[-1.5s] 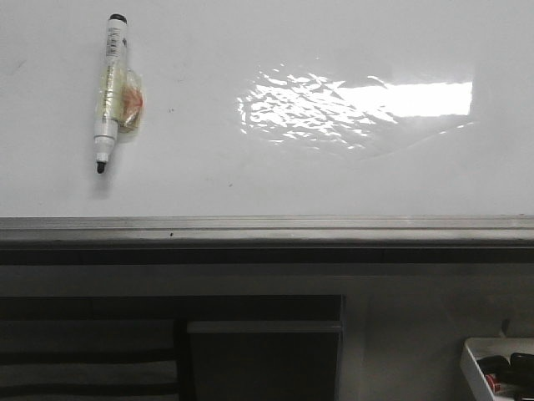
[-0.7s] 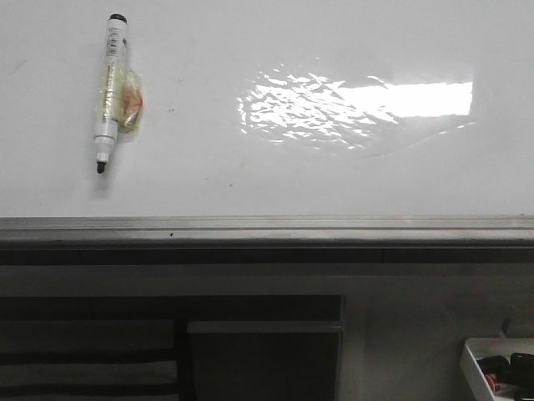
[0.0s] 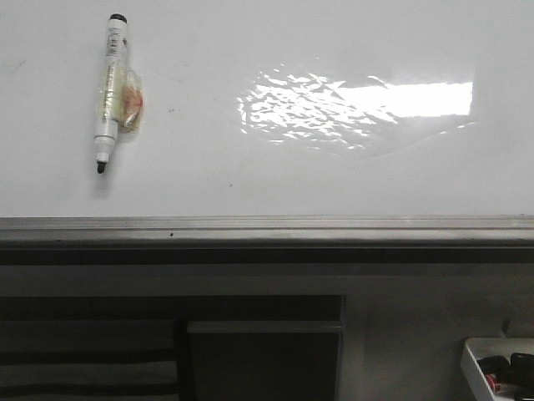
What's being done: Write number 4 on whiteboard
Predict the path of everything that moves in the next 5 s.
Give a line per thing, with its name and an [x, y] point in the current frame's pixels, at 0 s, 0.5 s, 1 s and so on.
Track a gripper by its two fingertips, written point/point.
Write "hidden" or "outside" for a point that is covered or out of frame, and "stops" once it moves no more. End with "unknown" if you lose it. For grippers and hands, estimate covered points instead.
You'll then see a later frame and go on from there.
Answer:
left gripper: outside outside outside outside outside outside outside [53, 52]/[38, 46] [84, 83]/[59, 73] [136, 134]/[96, 117] [132, 144]/[95, 125]

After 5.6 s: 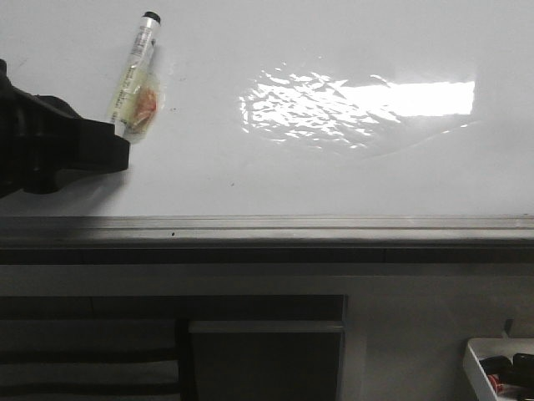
white marker with taped red magnet: [131, 90] [199, 56] [258, 60] [272, 56] [274, 59] [276, 59] [291, 39] [309, 13] [325, 25] [340, 46] [355, 25]
left gripper: [128, 155]/[93, 135] [173, 136]/[150, 116] [205, 153]/[185, 119] [219, 149]/[199, 109] [221, 152]/[201, 111] [227, 156]/[211, 106] [156, 103]/[142, 64] [67, 36]/[51, 14] [50, 21]/[34, 4] stops
right gripper: outside outside [431, 6]/[478, 14] [315, 26]/[372, 32] [287, 31]/[332, 35] [283, 33]/[325, 36] outside outside outside [340, 33]/[367, 39] [375, 27]/[404, 33]

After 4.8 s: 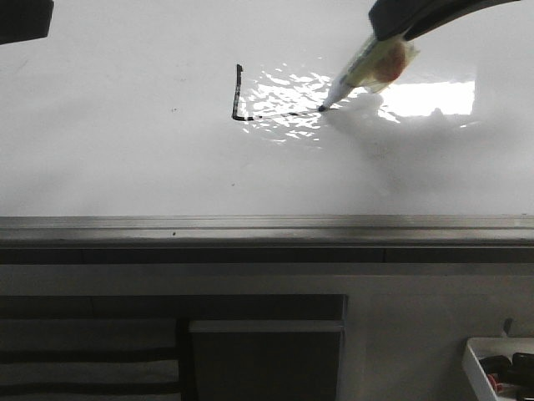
white marker with taped red magnet: [379, 49] [333, 7] [338, 34] [310, 67] [282, 100] [266, 115] [229, 93] [182, 89] [158, 101] stops
left gripper: [51, 19]/[35, 3] [52, 17]/[36, 2] [67, 29]/[50, 12] [141, 90]/[123, 63] [216, 151]/[195, 115] [249, 180]/[224, 142] [226, 163]/[197, 138] [193, 146]/[181, 95] [178, 144]/[184, 56] [181, 145]/[188, 53] outside
right gripper: [375, 27]/[404, 33] outside [335, 14]/[363, 17] [304, 42]/[338, 45] [274, 71]/[314, 74] [255, 83]/[298, 86] [255, 47]/[307, 48] outside outside outside outside

